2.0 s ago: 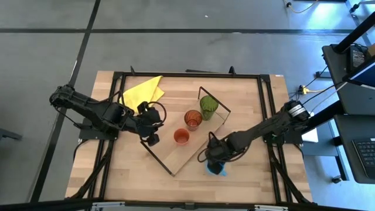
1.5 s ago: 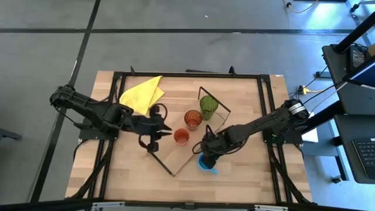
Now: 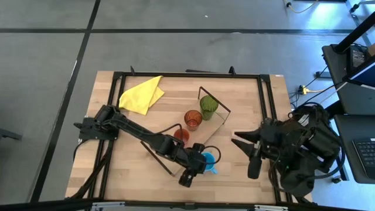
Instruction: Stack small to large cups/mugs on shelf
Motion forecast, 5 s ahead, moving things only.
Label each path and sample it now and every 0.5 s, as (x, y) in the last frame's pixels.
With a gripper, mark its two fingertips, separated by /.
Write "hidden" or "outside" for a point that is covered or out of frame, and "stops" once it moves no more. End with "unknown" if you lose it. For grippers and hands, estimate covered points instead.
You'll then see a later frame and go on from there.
blue mug: (206, 162) (206, 162) (206, 162) (205, 162) (205, 162) (203, 163) (201, 161) (200, 159) (190, 152) (182, 153) (175, 154)
small red cup: (182, 137) (182, 137) (182, 137) (182, 136) (182, 136) (182, 136) (182, 137) (180, 135) (172, 130) stops
robot's left gripper: (204, 170)/(203, 173) (201, 168)/(199, 172) (202, 164)/(200, 169) (201, 167)/(200, 171) (201, 167)/(199, 172) (199, 170)/(197, 174) (197, 168)/(196, 170) (199, 167)/(199, 167) (184, 160)/(184, 160) (172, 163)/(172, 163) (168, 164)/(168, 164)
robot's right gripper: (232, 139)/(234, 133) (233, 137)/(237, 129) (232, 132)/(236, 127) (230, 130)/(234, 125) (230, 130)/(234, 125) (230, 130)/(234, 125) (230, 130)/(234, 125) (230, 130)/(234, 125) (231, 135)/(235, 129) (232, 138)/(235, 132) (233, 140)/(236, 134)

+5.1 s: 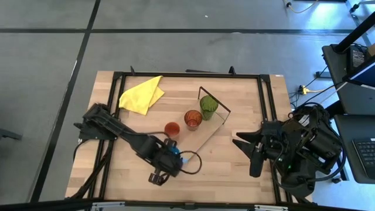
blue mug: (173, 154) (164, 148) (163, 150) (162, 154) (163, 154) (162, 153) (161, 153) stops
robot's left gripper: (169, 165)/(169, 165) (159, 160)/(159, 160) (158, 159)/(158, 159) (158, 160)/(158, 162) (161, 158)/(161, 158) (158, 159)/(158, 161) (162, 157)/(161, 158) (170, 151)/(170, 152) (175, 154)/(175, 155) (174, 155)/(174, 156) (172, 161)/(172, 162)

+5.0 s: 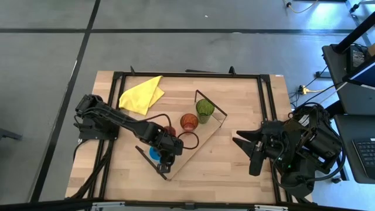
small red cup: (169, 134) hidden hidden hidden (172, 141) stops
robot's left gripper: (172, 161)/(172, 162) (183, 141)/(183, 143) (165, 120)/(166, 122) (163, 129)/(164, 130) (172, 131)/(173, 132) (169, 125)/(170, 126) (160, 127)/(161, 128) (161, 131)/(162, 132) (164, 131)/(164, 132) stops
robot's right gripper: (233, 139)/(237, 133) (233, 139)/(237, 133) (233, 140)/(237, 133) (234, 141)/(237, 134) (234, 141)/(237, 134) (234, 141)/(237, 134) (223, 156)/(228, 152) (189, 167)/(193, 164) (181, 157)/(184, 155) (177, 154)/(177, 154) (176, 152)/(176, 152)

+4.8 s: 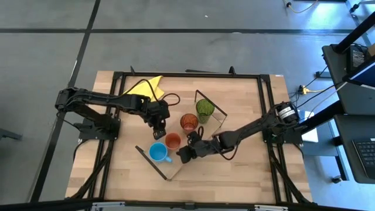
robot's left gripper: (164, 130)/(165, 131) (168, 132)/(168, 132) (170, 131)/(170, 132) (170, 129)/(170, 130) (169, 127)/(170, 128) (164, 106)/(165, 108) (137, 104)/(137, 105) (132, 110)/(132, 111) (124, 108)/(124, 109) (140, 112)/(140, 113) (144, 116)/(144, 117)
robot's right gripper: (176, 153)/(177, 153) (176, 149)/(176, 149) (176, 148)/(176, 148) (177, 146)/(177, 146) (176, 149)/(177, 148) (183, 152)/(182, 151) (220, 140)/(219, 138) (251, 143)/(250, 141) (267, 135)/(266, 133) (251, 126)/(249, 124) (239, 134)/(238, 132)

